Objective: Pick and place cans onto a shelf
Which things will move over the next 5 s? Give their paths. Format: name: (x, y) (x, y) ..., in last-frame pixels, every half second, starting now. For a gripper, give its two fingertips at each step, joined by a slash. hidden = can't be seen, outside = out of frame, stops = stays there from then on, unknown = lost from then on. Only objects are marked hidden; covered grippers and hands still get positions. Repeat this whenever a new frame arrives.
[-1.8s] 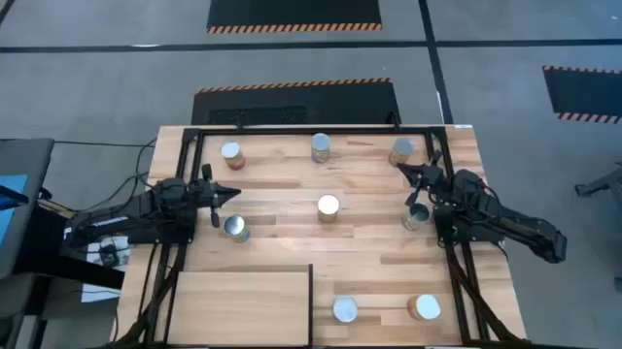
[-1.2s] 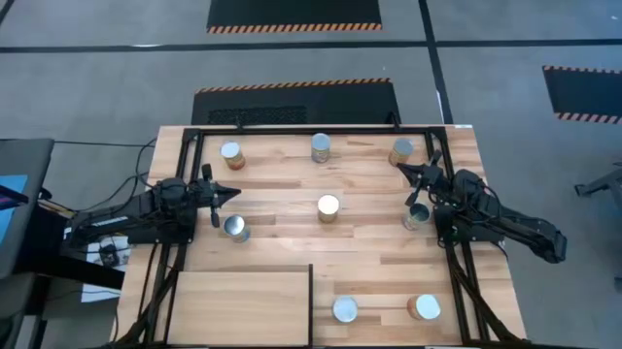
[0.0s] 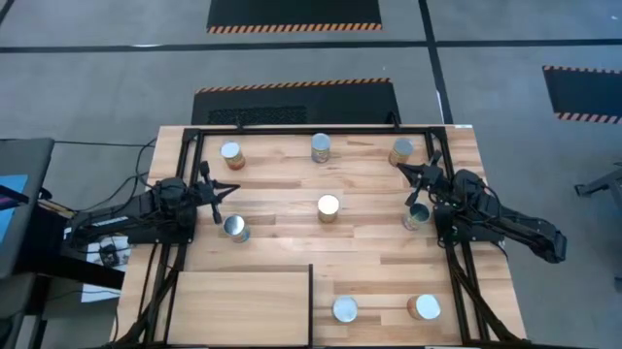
pale-labelled tin can: (344, 309) (344, 309) (344, 309) (344, 309) (344, 309) (344, 309) (344, 309) (342, 307) (342, 300) (345, 285) (342, 240)
robot's right gripper: (396, 165)/(397, 164) (398, 164)/(399, 163) (383, 191)/(383, 191) (361, 255)/(361, 255) (356, 309)/(356, 308) (353, 324)/(351, 315) (353, 326)/(351, 316) (351, 320)/(349, 314) (345, 310)/(344, 307) (349, 294)/(349, 294) (343, 247)/(343, 247)

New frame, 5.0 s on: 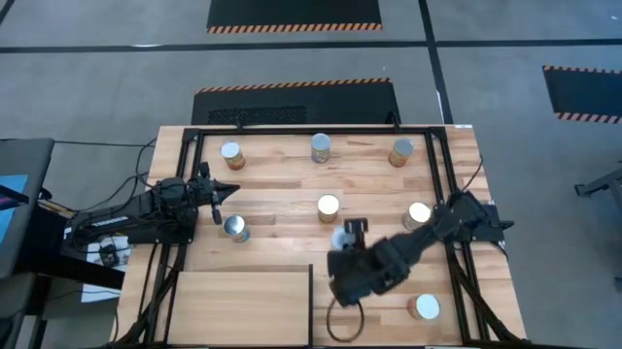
pale-labelled tin can: (342, 240) (288, 231) (272, 265) (270, 277) (269, 280) stops
robot's left gripper: (240, 187)/(240, 187) (239, 185)/(239, 185) (240, 186)/(240, 186) (240, 186)/(240, 186) (240, 186)/(240, 186) (240, 186)/(240, 186) (241, 188)/(241, 188) (241, 188)/(241, 188) (242, 194)/(242, 194) (242, 205)/(242, 205) (254, 232)/(254, 232)
robot's right gripper: (343, 247)/(343, 247) (289, 241)/(289, 241) (273, 278)/(273, 278) (274, 286)/(274, 286) (270, 289)/(270, 288) (270, 291)/(268, 286) (298, 279)/(298, 279) (304, 274)/(304, 274) (328, 240)/(328, 239) (319, 232)/(319, 232) (326, 229)/(326, 229)

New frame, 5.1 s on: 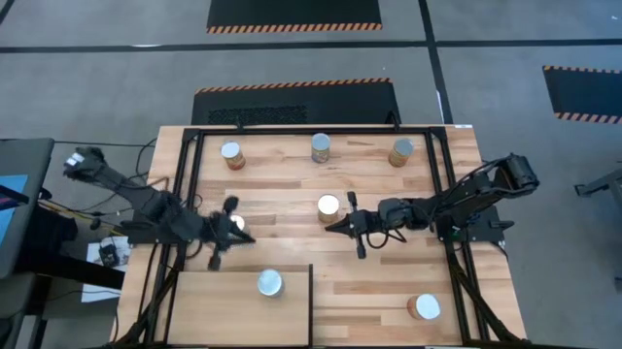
pale-labelled tin can: (271, 283) (271, 281) (266, 280) (242, 281) (218, 282) (204, 284) (198, 286) stops
robot's left gripper: (256, 244)/(256, 244) (266, 291)/(264, 296) (269, 286)/(267, 291) (245, 285)/(245, 285) (207, 294)/(207, 294) (193, 295)/(193, 295) (188, 295)/(188, 295) (188, 295)/(188, 297) (198, 291)/(196, 295) (241, 248)/(241, 248) (244, 174)/(244, 174)

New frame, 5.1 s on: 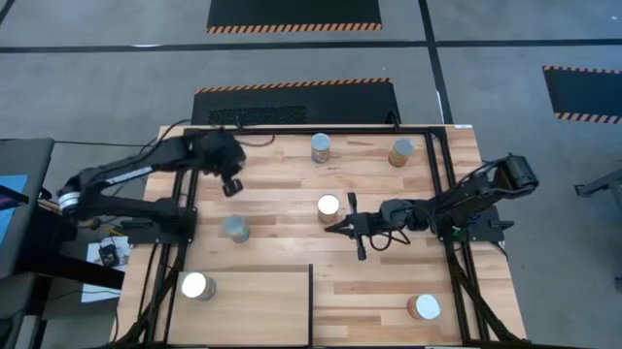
orange-labelled tin can: hidden (232, 155) (234, 156) (238, 163) (250, 207) (239, 256) (233, 273) (229, 280) stops
robot's left gripper: (241, 167)/(241, 168) (235, 153)/(238, 160) (235, 151)/(235, 152) (234, 156)/(234, 156) (241, 218)/(241, 218) (233, 267)/(233, 267) (224, 282)/(224, 282) (224, 288)/(224, 288) (220, 291)/(220, 291) (218, 291)/(218, 294) (238, 288)/(238, 288)

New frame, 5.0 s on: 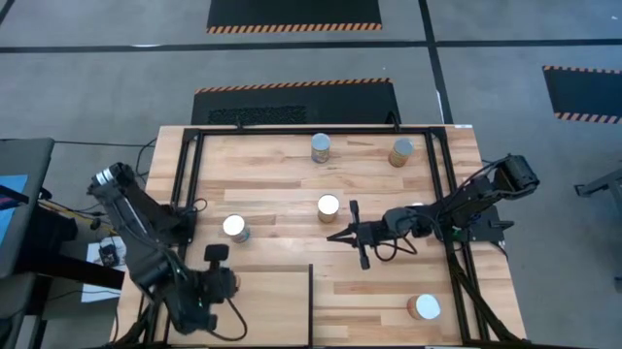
yellow-labelled tin can: (328, 208) (328, 208) (328, 208) (328, 208) (328, 208) (328, 208) (328, 208) (323, 207) (309, 213) (285, 245) (267, 261)
robot's left gripper: (238, 288)/(238, 288) (260, 268)/(260, 268) (278, 245)/(278, 245) (282, 225)/(282, 225) (281, 223)/(281, 223) (282, 222)/(282, 222) (282, 220)/(282, 220) (278, 218)/(278, 218) (264, 205)/(264, 205) (261, 199)/(261, 199) (261, 199)/(261, 199)
robot's right gripper: (328, 240)/(328, 240) (333, 242)/(333, 242) (331, 227)/(331, 227) (350, 207)/(350, 207) (366, 222)/(366, 222) (342, 224)/(343, 222) (327, 219)/(328, 207) (321, 213)/(321, 210) (312, 217)/(312, 217) (288, 248)/(288, 248) (264, 271)/(264, 271)

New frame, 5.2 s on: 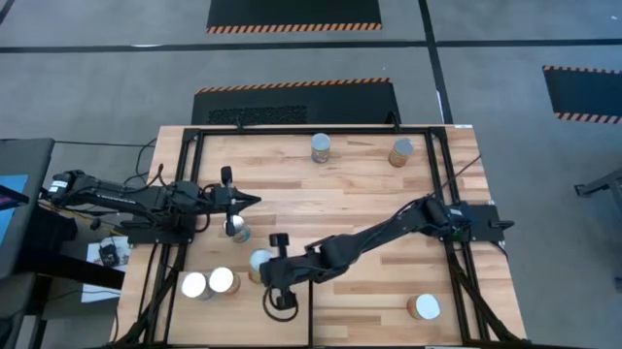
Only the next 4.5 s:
yellow-labelled tin can: (260, 266) (260, 269) (260, 272) (260, 273) (260, 273) (260, 273) (260, 273) (260, 273) (260, 276) (258, 281)
robot's left gripper: (261, 199)/(261, 199) (261, 199)/(261, 199) (261, 199)/(261, 199) (261, 203)/(261, 203) (258, 225)/(258, 225) (266, 223)/(266, 223) (279, 226)/(279, 226) (283, 245)/(283, 245) (278, 259)/(278, 259) (271, 269)/(271, 269)
robot's right gripper: (261, 274)/(261, 274) (259, 280)/(259, 280) (259, 284)/(259, 280) (258, 285)/(258, 279) (290, 263)/(290, 263) (318, 226)/(318, 226) (332, 198)/(332, 198) stops

